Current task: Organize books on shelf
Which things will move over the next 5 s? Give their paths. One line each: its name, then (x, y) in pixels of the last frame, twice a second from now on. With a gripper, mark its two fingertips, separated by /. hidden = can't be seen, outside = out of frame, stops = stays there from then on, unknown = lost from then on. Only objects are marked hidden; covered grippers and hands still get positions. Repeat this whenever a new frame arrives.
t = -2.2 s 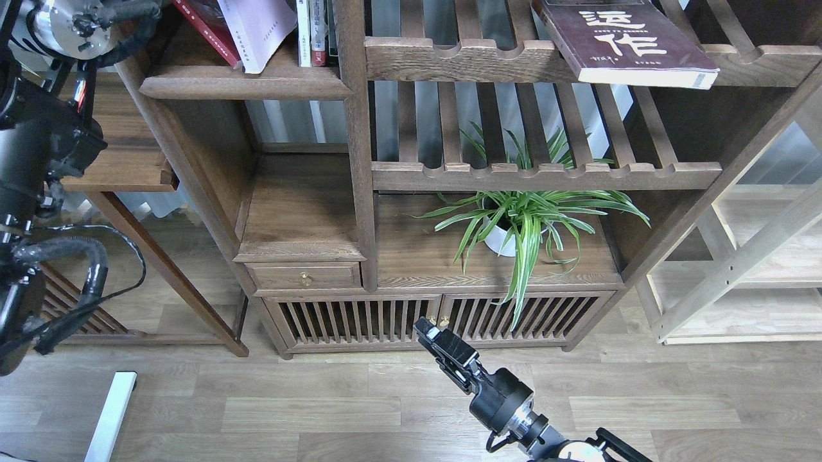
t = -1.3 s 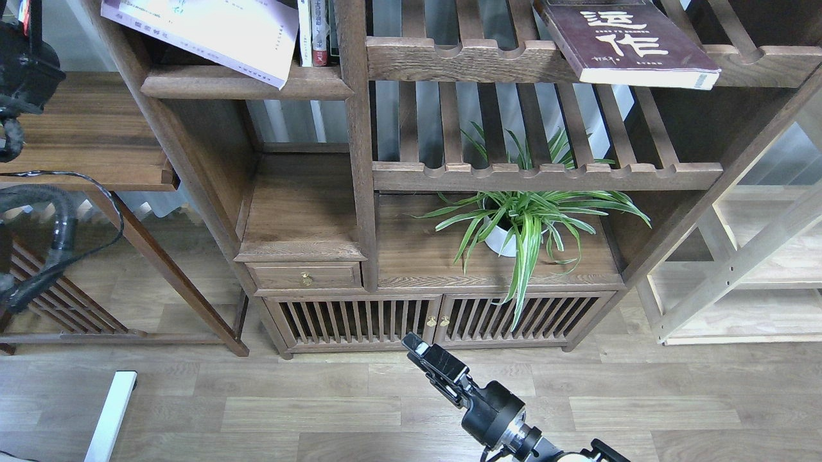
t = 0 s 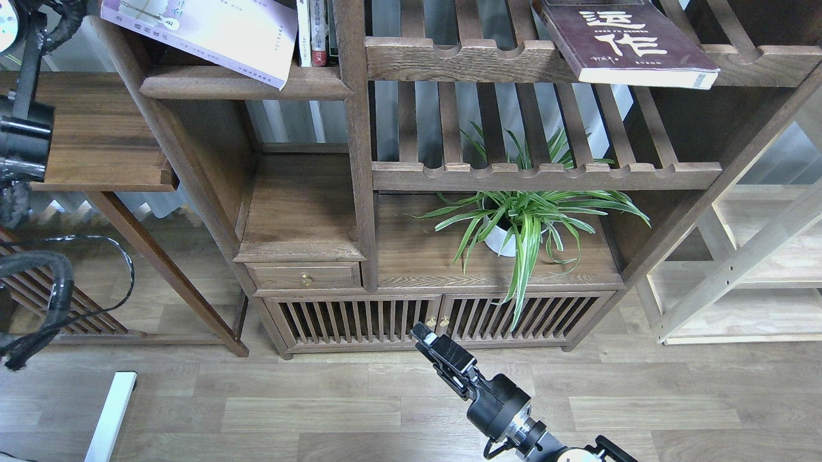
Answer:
robot's left gripper: outside outside outside (225, 32)/(292, 66) (296, 96)/(347, 142) (314, 152)/(354, 202) (321, 180)/(356, 230) (337, 190)/(370, 241) (321, 182)/(356, 233) (309, 181)/(344, 232) (305, 181)/(339, 231)
robot's right gripper: (431, 322)/(406, 347) (433, 322)/(408, 347) (432, 321)/(407, 346) (433, 321)/(408, 346) (433, 321)/(408, 346) (433, 321)/(408, 346) (439, 320)/(413, 345) (493, 248)/(464, 266) (620, 123)/(582, 132) (650, 67)/(606, 75) (621, 110)/(580, 120)

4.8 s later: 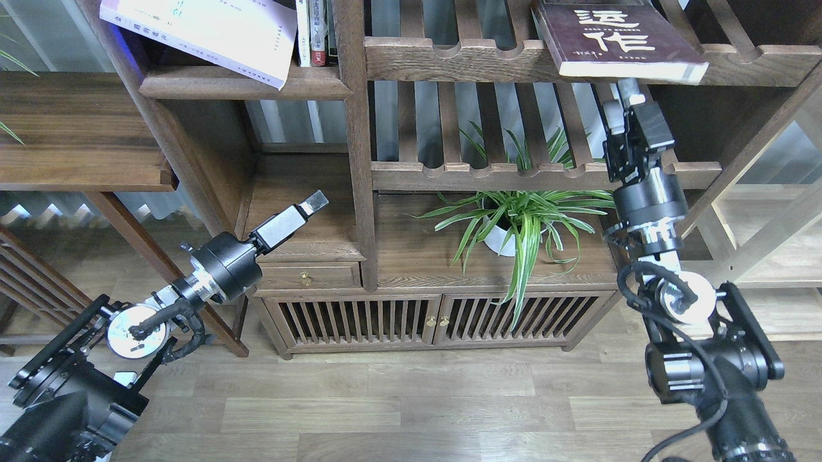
maroon book with Chinese title: (616, 33) (615, 36) (615, 36) (621, 25) (618, 25) (615, 28) (616, 27) (635, 6) (617, 38) (583, 77) (552, 116)
robot's left gripper: (305, 181)/(339, 231) (301, 182)/(336, 232) (290, 190)/(325, 239) (310, 179)/(346, 230) (324, 174)/(361, 226) (325, 174)/(361, 226) (326, 174)/(362, 226) (322, 171)/(359, 224) (306, 156)/(351, 203) (303, 153)/(350, 196) (322, 168)/(366, 212)
robot's right gripper: (630, 100)/(588, 110) (608, 96)/(566, 108) (618, 63)/(576, 76) (641, 35)/(597, 47) (634, 46)/(594, 56) (634, 61)/(603, 68) (637, 62)/(624, 64) (646, 50)/(644, 51) (609, 113)/(608, 113) (579, 160)/(579, 160) (535, 202)/(535, 202)

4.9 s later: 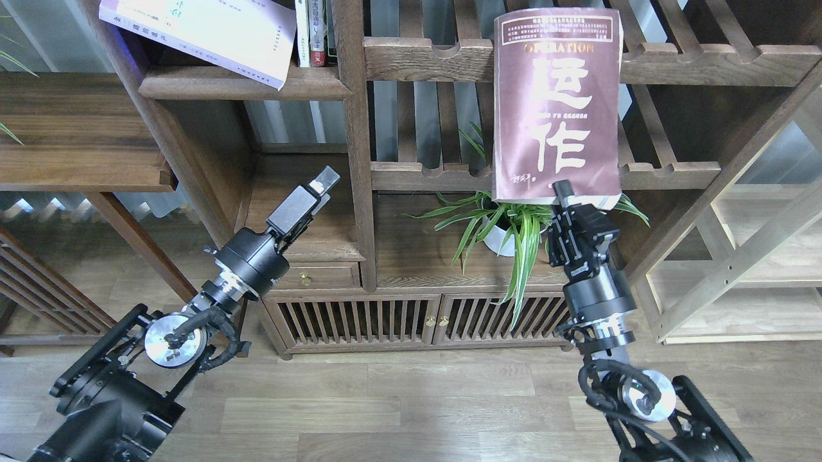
maroon book with Chinese title: (557, 107) (523, 157) (484, 199) (439, 234) (405, 259) (366, 290) (354, 303) (351, 304) (342, 301) (276, 196) (235, 90)
robot's left gripper: (318, 164)/(363, 208) (323, 193)/(366, 236) (321, 217)/(362, 259) (315, 250)/(355, 286) (299, 247)/(337, 282) (320, 274)/(354, 312) (330, 293)/(336, 299) (338, 300)/(338, 300) (332, 289)/(332, 290) (263, 186)/(263, 186) (222, 64)/(222, 64)
robot's right gripper: (546, 192)/(546, 192) (511, 231)/(511, 231) (490, 255)/(490, 255) (438, 276)/(438, 276) (412, 301)/(412, 301) (372, 333)/(372, 333) (356, 350)/(356, 350) (377, 335)/(355, 356) (431, 294)/(402, 314) (497, 280)/(469, 296) (503, 282)/(475, 299)

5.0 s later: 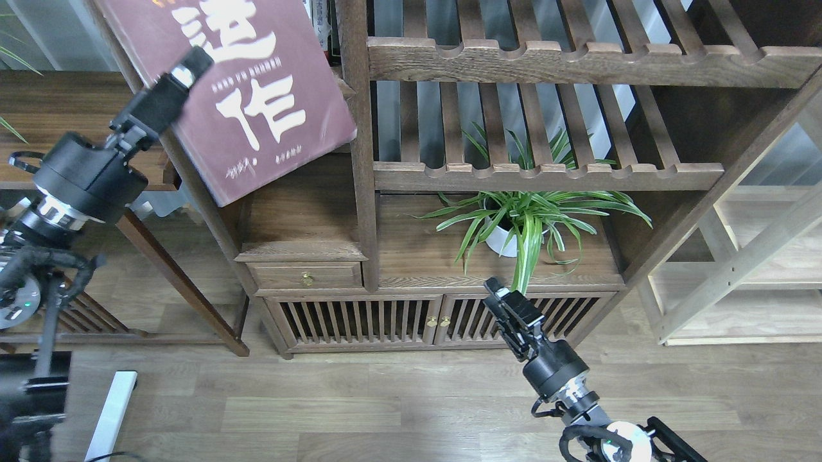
maroon book with Chinese title: (231, 80) (161, 30) (152, 4) (235, 8) (228, 2) (192, 0) (199, 0) (216, 0) (223, 0) (214, 0) (197, 0)
robot's left gripper: (212, 49)/(212, 49) outside outside outside outside outside outside outside outside outside outside
robot's right gripper: (502, 282)/(474, 299) (499, 272)/(471, 289) (494, 264)/(466, 281) (488, 258)/(459, 276) (490, 259)/(461, 277) (482, 266)/(455, 284) (482, 264)/(454, 282) (482, 267)/(455, 285) (482, 269)/(455, 286) (483, 264)/(456, 281) (480, 260)/(454, 277)

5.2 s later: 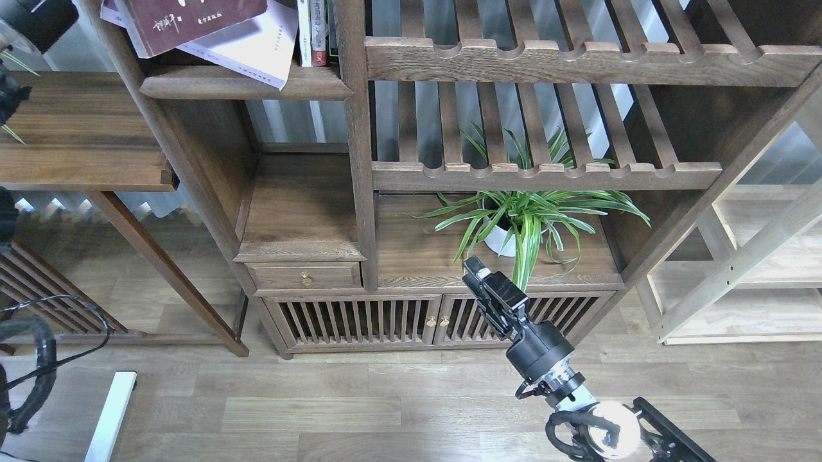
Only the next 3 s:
maroon book with Chinese title: (190, 0) (179, 0) (164, 0) (231, 144) (378, 419) (407, 415) (407, 415)
white paperback book: (203, 28) (203, 28) (203, 28) (210, 46) (222, 79) (322, 369) (324, 370)
robot's right gripper: (480, 259)/(454, 277) (480, 259)/(453, 276) (477, 259)/(451, 276) (469, 262)/(443, 280) (467, 261)/(441, 280) (465, 261)/(438, 280) (457, 246)/(429, 266)

